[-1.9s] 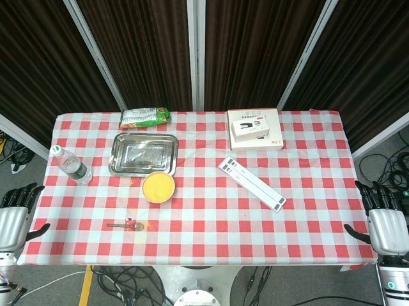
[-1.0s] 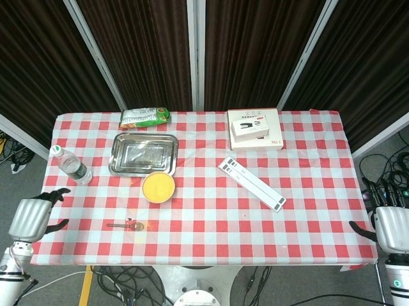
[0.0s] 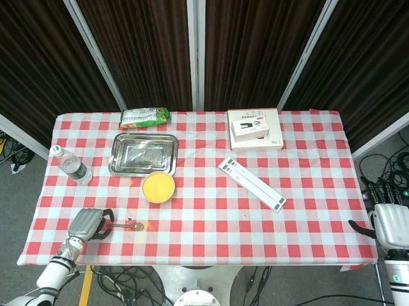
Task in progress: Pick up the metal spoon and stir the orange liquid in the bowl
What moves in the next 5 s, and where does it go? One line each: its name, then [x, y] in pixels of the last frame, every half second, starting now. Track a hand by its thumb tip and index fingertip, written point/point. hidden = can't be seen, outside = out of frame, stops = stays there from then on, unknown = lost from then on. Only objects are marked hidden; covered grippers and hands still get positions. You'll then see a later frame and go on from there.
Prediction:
metal spoon: [126, 226] [126, 226] [126, 226] [124, 221] [129, 199] [139, 186] [142, 186] [142, 187] [142, 187] [142, 188] [142, 184]
left robot hand: [111, 229]/[113, 221] [114, 228]/[116, 221] [115, 227]/[116, 222] [113, 221]/[115, 216] [118, 199]/[119, 194] [127, 186]/[128, 181] [130, 185]/[134, 177] [132, 186]/[136, 176] [133, 187]/[136, 180] [133, 188]/[135, 183] [133, 183]/[136, 178]
right robot hand: [350, 221]/[362, 177] [350, 221]/[362, 177] [350, 222]/[363, 178] [351, 222]/[364, 177] [353, 221]/[366, 177] [356, 221]/[370, 176] [361, 217]/[376, 172] [366, 212]/[382, 168] [370, 213]/[389, 168] [373, 214]/[392, 168] [373, 214]/[392, 169]

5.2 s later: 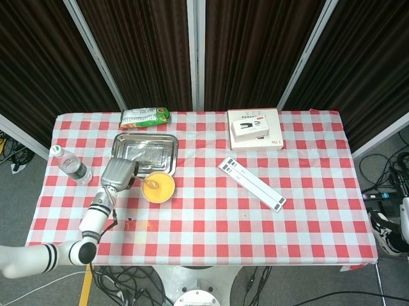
left robot hand: [134, 179]/[136, 174] [139, 176]/[146, 167] [141, 176]/[149, 167] [145, 183]/[153, 176] [140, 178]/[148, 169] [141, 178]/[149, 170] [141, 181]/[149, 173] [139, 178]/[147, 170] [138, 176]/[146, 166] [142, 177]/[151, 170] [146, 177]/[156, 171]

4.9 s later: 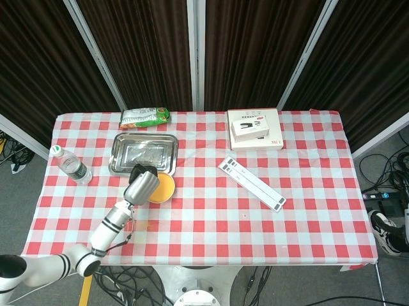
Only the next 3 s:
metal spoon: [149, 182] [149, 180] [149, 176] [144, 167] [140, 159] [137, 155] [138, 156]
left robot hand: [146, 177]/[155, 172] [146, 175]/[157, 170] [143, 172]/[153, 164] [135, 164]/[143, 153] [129, 157]/[133, 146] [120, 160]/[122, 141] [69, 180]/[66, 152]

